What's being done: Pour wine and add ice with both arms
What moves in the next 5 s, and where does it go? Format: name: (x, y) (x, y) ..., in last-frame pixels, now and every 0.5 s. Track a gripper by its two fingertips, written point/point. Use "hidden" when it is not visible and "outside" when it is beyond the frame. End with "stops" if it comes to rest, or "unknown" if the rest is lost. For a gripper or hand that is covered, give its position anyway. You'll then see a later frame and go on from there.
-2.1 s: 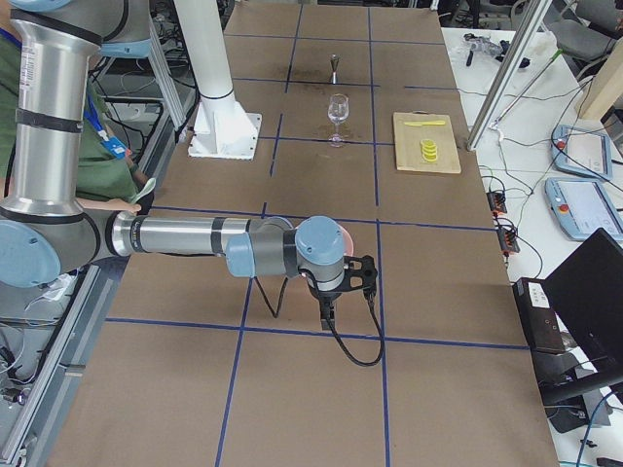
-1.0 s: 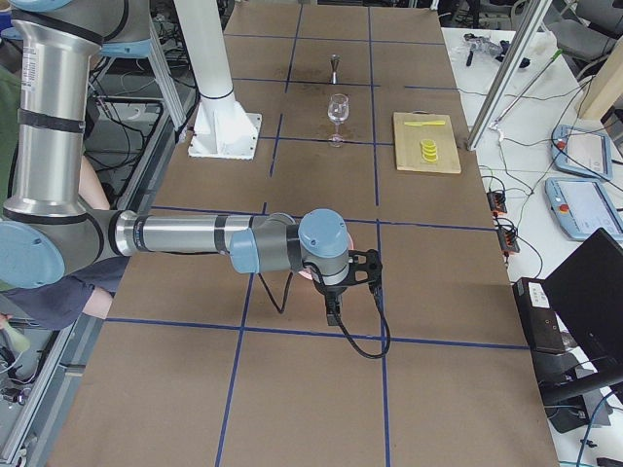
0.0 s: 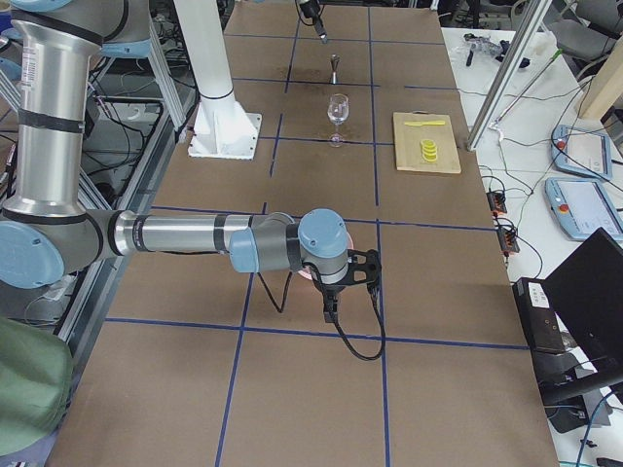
steel jigger: (334, 69) (334, 69) (334, 69) (334, 69) (334, 69) (334, 69) (334, 69) (334, 69) (335, 67) (337, 61) (344, 47)
robot's left gripper: (323, 37)/(325, 44) (313, 50)/(314, 57) (317, 59)/(318, 67) (324, 63)/(326, 71) (329, 66)/(330, 75) (334, 63)/(336, 71) (335, 65)/(337, 73) (335, 67)/(337, 75) (337, 69)/(338, 73) (339, 64)/(340, 66) (348, 48)/(348, 50)
robot's right gripper: (334, 279)/(334, 314) (340, 269)/(340, 304) (343, 264)/(344, 298) (345, 260)/(345, 294) (345, 258)/(346, 292) (346, 257)/(346, 291) stops

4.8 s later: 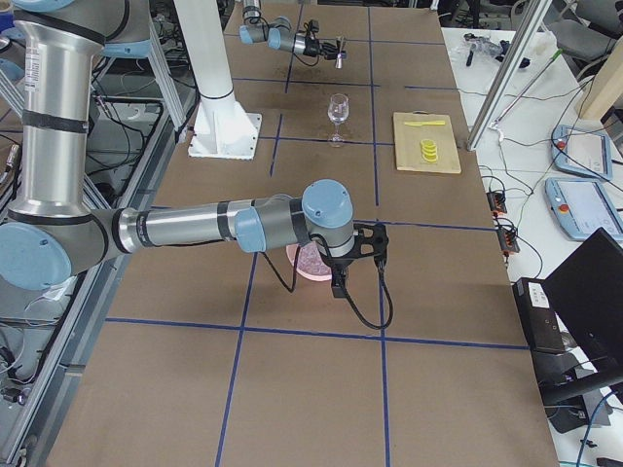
steel jigger: (340, 53) (351, 38) (352, 42) (352, 48) (352, 55) (349, 61) (344, 66) (341, 71) stops
robot's left gripper: (344, 54)/(345, 56) (356, 38)/(357, 41) (364, 39)/(364, 42) (366, 47)/(365, 50) (360, 57)/(360, 60) (348, 71)/(347, 74) stops
robot's right gripper: (343, 256)/(342, 290) (342, 244)/(341, 277) (339, 220)/(337, 250) (338, 211)/(334, 237) (336, 212)/(332, 237) (332, 215)/(329, 241) stops

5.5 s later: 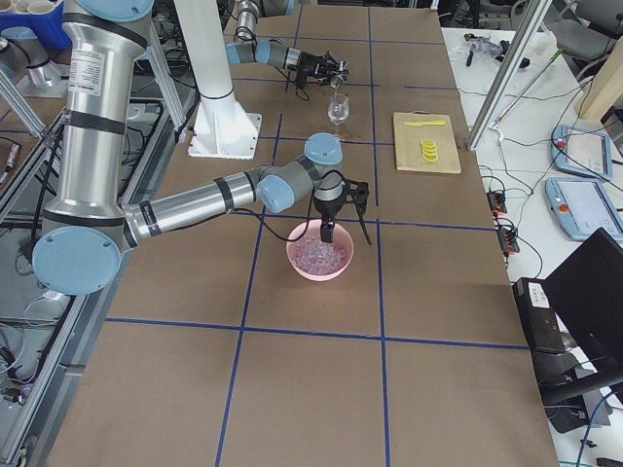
steel jigger: (340, 75) (339, 74) (340, 71) (341, 66) (342, 59) (344, 50) (345, 44) (346, 38) stops
robot's left gripper: (348, 74)/(346, 79) (347, 74)/(345, 79) (347, 71)/(346, 76) (348, 67)/(347, 72) (350, 60)/(348, 65) (351, 51)/(350, 57) (351, 44)/(350, 50) (351, 38)/(350, 43) stops
robot's right gripper: (333, 216)/(329, 241) (333, 215)/(329, 241) (333, 214)/(329, 240) (332, 215)/(329, 240) (331, 219)/(327, 244) (328, 227)/(325, 251) (327, 231)/(324, 254) (328, 235)/(324, 259) (322, 240)/(317, 264) (318, 243)/(313, 265) (318, 245)/(315, 262)

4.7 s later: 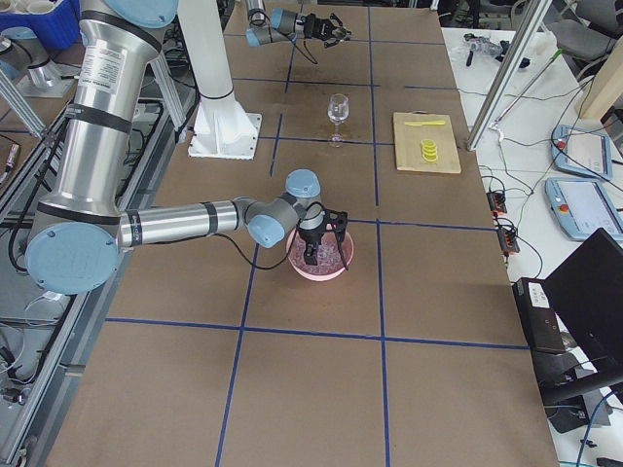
steel jigger: (345, 34) (345, 34) (345, 35) (344, 36) (343, 38) (342, 41) (341, 45) (341, 49) (340, 53) (339, 57) (338, 59)
clear ice cube: (312, 262) (314, 260) (315, 256) (316, 252) (318, 247) (322, 230) (327, 214) (331, 199) (332, 193) (333, 186) (338, 168)
robot's left gripper: (350, 34)/(349, 40) (350, 35)/(348, 40) (349, 35)/(348, 40) (349, 36)/(347, 41) (348, 40)/(346, 44) (346, 44)/(346, 47) (346, 47)/(346, 50) (345, 52)/(344, 54) (344, 56)/(344, 58) (344, 58)/(343, 60) (343, 61)/(342, 63)
robot's right gripper: (318, 244)/(314, 264) (319, 247)/(316, 262) (318, 250)/(317, 257) (319, 248)/(317, 254) (320, 243)/(319, 249) (324, 225)/(323, 231) (330, 205)/(329, 212) (331, 195)/(330, 202) (332, 189)/(331, 196) (333, 184)/(332, 191) (340, 168)/(340, 175)

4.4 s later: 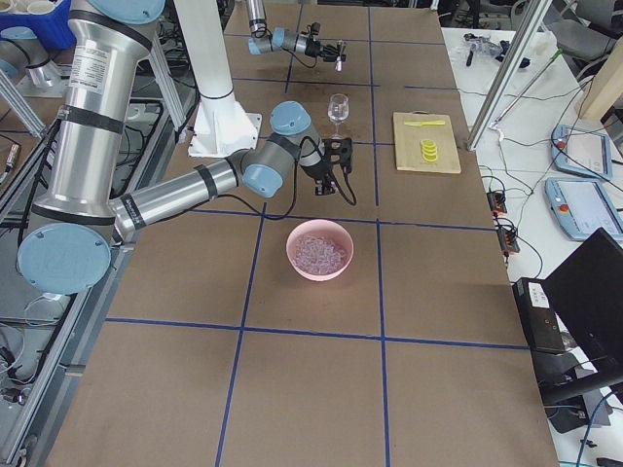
steel jigger: (340, 56) (338, 58) (337, 61) (336, 63) (335, 65) (334, 67) (334, 69) (334, 69) hidden hidden hidden
clear ice cube: (332, 189) (337, 171) (342, 154) (345, 141) (346, 138) (346, 137) (347, 135) (347, 132) (350, 120) (353, 108) (355, 97)
robot's left gripper: (344, 58)/(344, 60) (343, 60)/(343, 63) (341, 63)/(341, 65) (340, 65)/(340, 67) (339, 68)/(339, 70) (339, 69)/(338, 73) (337, 68)/(336, 76) (335, 66)/(331, 76) (329, 59)/(325, 69) (319, 60)/(313, 69) (304, 57)/(297, 65)
robot's right gripper: (333, 185)/(332, 192) (338, 172)/(338, 180) (347, 147)/(347, 154) (348, 132)/(348, 139) (349, 130)/(349, 137) (348, 129)/(348, 136) (348, 129)/(348, 136) (348, 125)/(348, 132) (351, 114)/(351, 121) (351, 103)/(351, 110) (354, 94)/(354, 101)

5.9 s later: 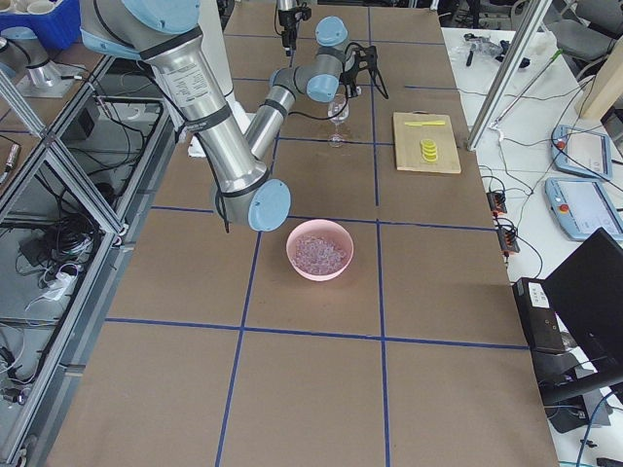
clear ice cube: (356, 91) (341, 92) (340, 92) (340, 91) (339, 99) (338, 108) (338, 112) hidden hidden hidden (338, 113)
robot's left gripper: (293, 51)/(288, 56) (295, 45)/(291, 49) (296, 41)/(292, 45) (295, 39)/(291, 43) (297, 40)/(293, 43) (318, 33)/(314, 38) (353, 16)/(348, 25) outside/(372, 6) outside outside outside
robot's right gripper: (353, 89)/(353, 95) (338, 90)/(339, 96) (335, 89)/(335, 95) (337, 88)/(337, 94) (337, 83)/(337, 98) (336, 79)/(336, 101) (341, 83)/(341, 105) (360, 111)/(363, 132) (373, 155)/(381, 174) (369, 207)/(381, 232) (349, 255)/(360, 284)

